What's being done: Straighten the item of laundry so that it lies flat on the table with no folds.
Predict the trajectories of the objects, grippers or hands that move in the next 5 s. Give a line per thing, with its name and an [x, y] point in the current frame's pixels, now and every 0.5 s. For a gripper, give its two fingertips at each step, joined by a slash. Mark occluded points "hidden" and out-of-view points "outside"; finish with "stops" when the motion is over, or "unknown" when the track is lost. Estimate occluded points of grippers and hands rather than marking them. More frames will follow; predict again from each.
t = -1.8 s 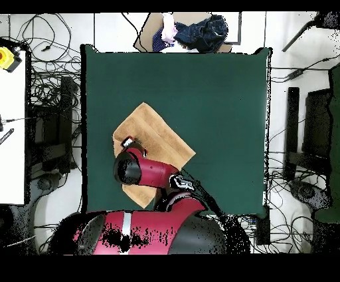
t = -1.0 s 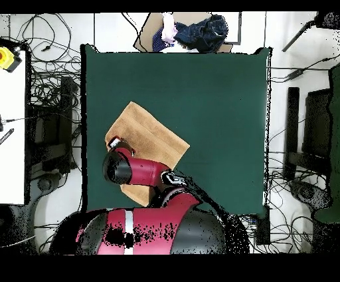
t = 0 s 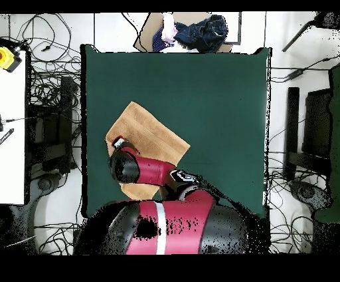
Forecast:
tan towel: [143, 152] [143, 152] [143, 152] [143, 152] [143, 152] [143, 154] [143, 158] [143, 170] [143, 173] stops
gripper: [125, 140]/[125, 140] [125, 140]/[125, 140] [125, 140]/[125, 140] [125, 141]/[125, 141] [125, 141]/[125, 141] [124, 143]/[124, 143] [123, 149]/[123, 149] [122, 162]/[122, 162] [123, 183]/[123, 183] stops

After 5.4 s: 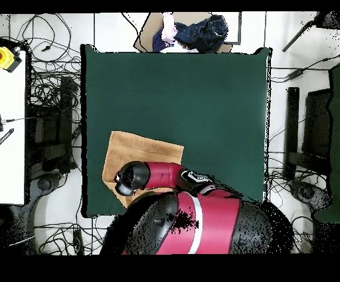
gripper: [125, 183]/[125, 183] [127, 182]/[127, 182] [128, 180]/[128, 180] [130, 170]/[130, 170] [138, 158]/[138, 158] [141, 150]/[141, 150] [142, 149]/[142, 149] [143, 147]/[143, 147] [146, 139]/[146, 139] [154, 140]/[154, 140] [156, 140]/[156, 140]

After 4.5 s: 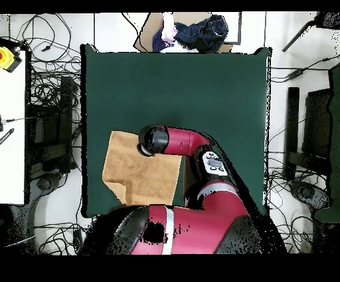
gripper: [155, 140]/[155, 140] [156, 140]/[156, 140] [157, 140]/[157, 140] [157, 140]/[157, 140] [161, 140]/[161, 140] [166, 140]/[166, 140] [167, 142]/[167, 142] [165, 149]/[165, 149] [164, 156]/[164, 156] [162, 158]/[162, 158] [161, 159]/[161, 159]

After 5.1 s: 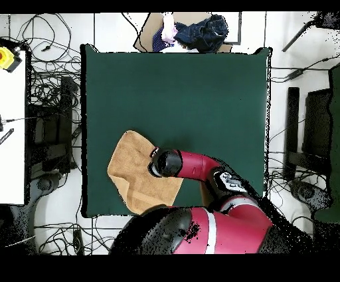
gripper: [161, 159]/[161, 159] [161, 159]/[161, 159] [162, 159]/[162, 159] [164, 154]/[164, 154] [161, 153]/[161, 153] [160, 154]/[160, 154] [156, 160]/[156, 160] [153, 165]/[153, 165] stops

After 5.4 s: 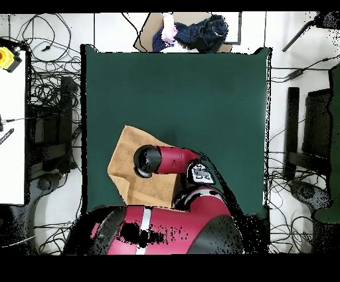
tan towel: [148, 172] [149, 171] [152, 166] [160, 156] [162, 152] stops
gripper: [154, 163]/[154, 163] [154, 163]/[154, 163] [156, 161]/[156, 161] [169, 145]/[169, 145] [178, 129]/[178, 129] [181, 121]/[181, 121] [182, 117]/[182, 117] [183, 116]/[183, 116] [178, 124]/[178, 124] [172, 136]/[172, 136] [166, 148]/[166, 148]

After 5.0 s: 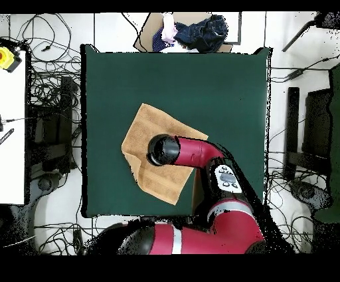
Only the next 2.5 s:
gripper: [165, 148]/[165, 148] [156, 154]/[156, 154] [141, 156]/[141, 156] [137, 161]/[137, 161] [134, 170]/[134, 170] [127, 181]/[127, 181]

